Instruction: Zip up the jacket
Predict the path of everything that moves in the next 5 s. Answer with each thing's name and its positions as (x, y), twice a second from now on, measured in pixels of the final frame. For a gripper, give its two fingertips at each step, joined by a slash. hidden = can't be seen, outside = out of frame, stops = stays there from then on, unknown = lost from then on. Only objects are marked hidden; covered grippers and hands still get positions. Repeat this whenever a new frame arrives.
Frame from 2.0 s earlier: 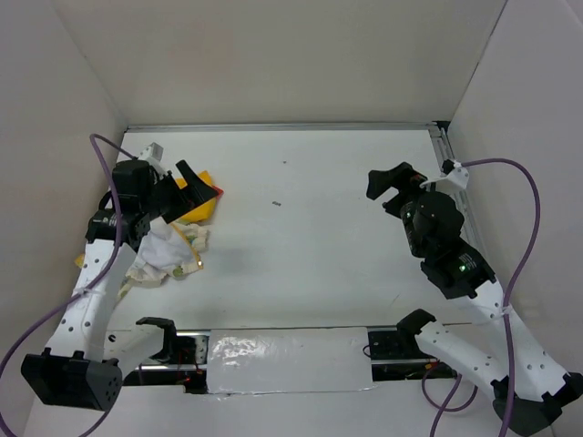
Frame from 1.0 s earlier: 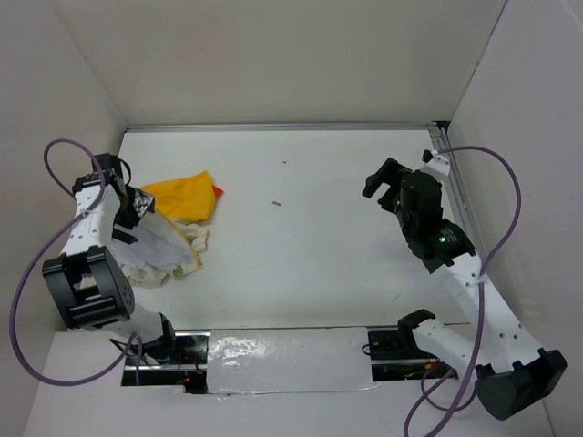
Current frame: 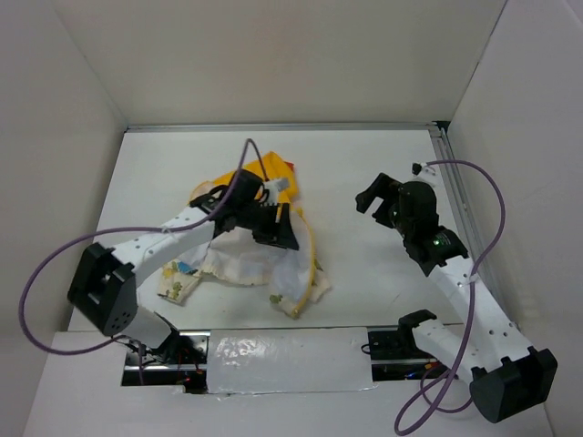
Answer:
yellow and cream printed hooded jacket: (252, 237) (258, 244) (258, 244) (260, 236) (275, 182) (263, 191) (284, 209) (323, 218) stops
robot's left gripper: (286, 245)/(299, 245) (225, 193)/(253, 186) (194, 194)/(218, 186) (223, 191)/(223, 191) (238, 154)/(238, 154) (175, 157)/(175, 157) (254, 179)/(254, 179) (244, 203)/(271, 193) (228, 240)/(254, 229) (252, 265)/(268, 260) (245, 249)/(245, 249)
robot's right gripper: (358, 196)/(385, 209) (344, 195)/(370, 208) (291, 190)/(318, 197) (296, 200)/(296, 200) (315, 152)/(315, 152) (335, 149)/(335, 149) (349, 120)/(349, 120) (327, 167)/(356, 174) (333, 200)/(363, 209) (335, 217)/(364, 227) (350, 218)/(377, 232)

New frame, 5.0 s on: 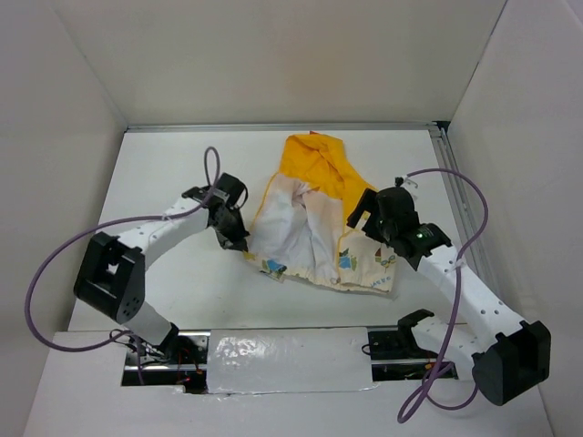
yellow and cream printed hooded jacket: (322, 218) (308, 223) (310, 223) (310, 223) (308, 224) (306, 225) (301, 231) (298, 231) (300, 227) (307, 221) (308, 220)
robot's left gripper: (245, 248)/(245, 248) (291, 235)/(292, 235) (287, 270)/(318, 275) (239, 255)/(266, 246) (265, 254)/(272, 252) (257, 261)/(257, 261) (238, 263)/(238, 263) (227, 262)/(252, 249) (261, 277)/(286, 272) (271, 272)/(295, 267) (265, 273)/(290, 268)
robot's right gripper: (350, 218)/(377, 232) (361, 228)/(388, 245) (356, 235)/(382, 250) (298, 193)/(328, 197) (263, 184)/(282, 183) (295, 180)/(295, 180) (315, 199)/(337, 205) (299, 261)/(327, 265) (344, 266)/(350, 269) (351, 229)/(375, 236) (314, 265)/(335, 263)

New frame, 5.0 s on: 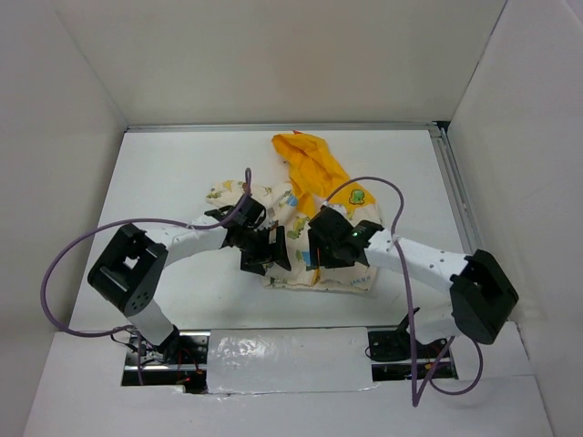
robot's left gripper: (265, 273)/(290, 268) (264, 274)/(289, 269) (262, 274)/(288, 270) (272, 270)/(299, 273) (281, 279)/(305, 285) (283, 279)/(306, 283) (288, 277)/(309, 282) (296, 281)/(299, 281) (305, 274)/(305, 274) (300, 275)/(308, 278) (302, 279)/(306, 280)
robot's right gripper: (314, 265)/(335, 263) (317, 273)/(335, 272) (325, 272)/(329, 271) (332, 260)/(332, 260) (336, 260)/(336, 260) (337, 264)/(338, 264) stops

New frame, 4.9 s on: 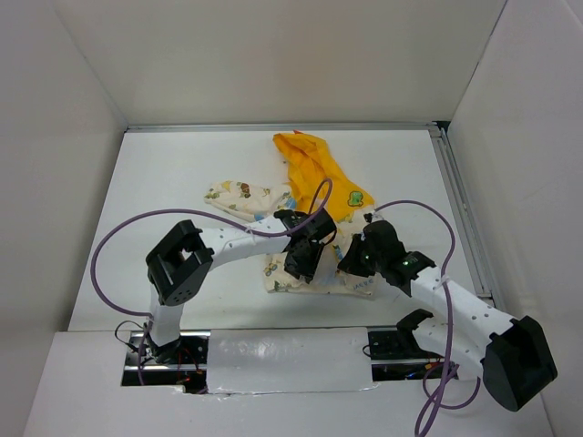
robot's left gripper: (299, 278)/(309, 281) (305, 275)/(305, 275) (302, 216)/(302, 216) (301, 217)/(301, 217) (310, 225)/(310, 225) (314, 231)/(314, 231) (294, 200)/(294, 200) (297, 203)/(297, 203) (296, 209)/(296, 209) stops
robot's right gripper: (339, 266)/(340, 266) (335, 264)/(336, 264) (323, 228)/(323, 228) (318, 225)/(319, 225) (318, 219)/(318, 219) (320, 199)/(321, 199) (325, 200)/(325, 200) (318, 209)/(318, 209) (314, 210)/(314, 209) stops

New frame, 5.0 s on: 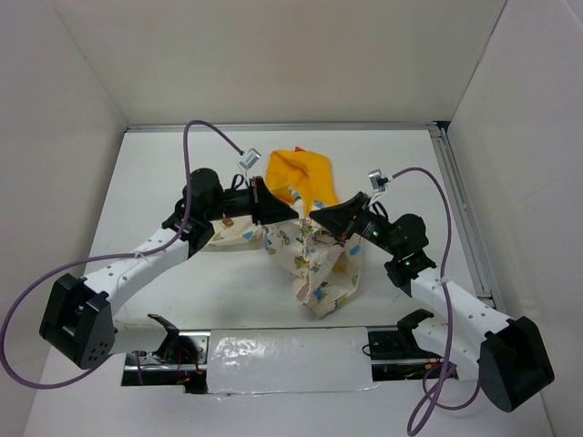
robot's left gripper: (298, 213)/(298, 213) (298, 214)/(298, 214) (298, 217)/(298, 217) (299, 219)/(299, 219) (301, 221)/(301, 221) (302, 224)/(302, 224) (304, 233)/(304, 233) (310, 238)/(310, 238) (322, 245)/(322, 245) (316, 235)/(316, 235) (302, 235)/(302, 235)
robot's right gripper: (310, 212)/(310, 211) (310, 210)/(310, 210) (307, 213)/(308, 213) (309, 215)/(309, 215) (314, 214)/(314, 214) (313, 213)/(313, 213) (311, 216)/(312, 216) (317, 216)/(317, 215) (322, 214)/(323, 214) (321, 207)/(323, 207) (316, 229)/(335, 226)

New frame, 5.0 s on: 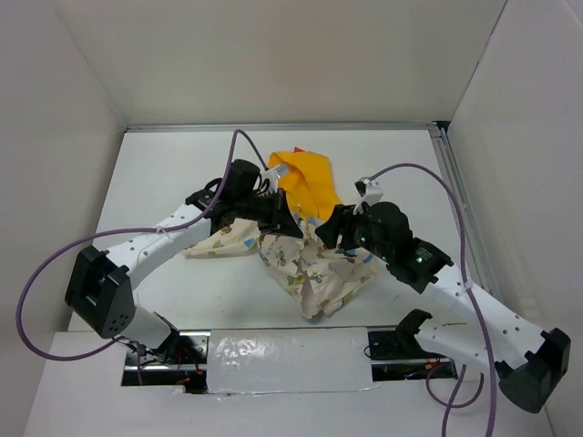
robot's left gripper: (303, 235)/(303, 235) (300, 233)/(300, 233) (300, 234)/(300, 234) (301, 235)/(301, 235) (298, 235)/(298, 235) (302, 236)/(302, 236) (290, 231)/(312, 237) (277, 242)/(301, 251) (283, 237)/(307, 245) (305, 239)/(306, 239) (305, 241)/(306, 241)
robot's right gripper: (316, 229)/(334, 227) (307, 254)/(327, 244) (302, 248)/(317, 241) (308, 239)/(310, 238) (306, 243)/(306, 243) (315, 229)/(315, 229) (311, 231)/(311, 231) (310, 231)/(310, 231) (309, 233)/(309, 233) (308, 230)/(308, 230) (305, 230)/(306, 230)

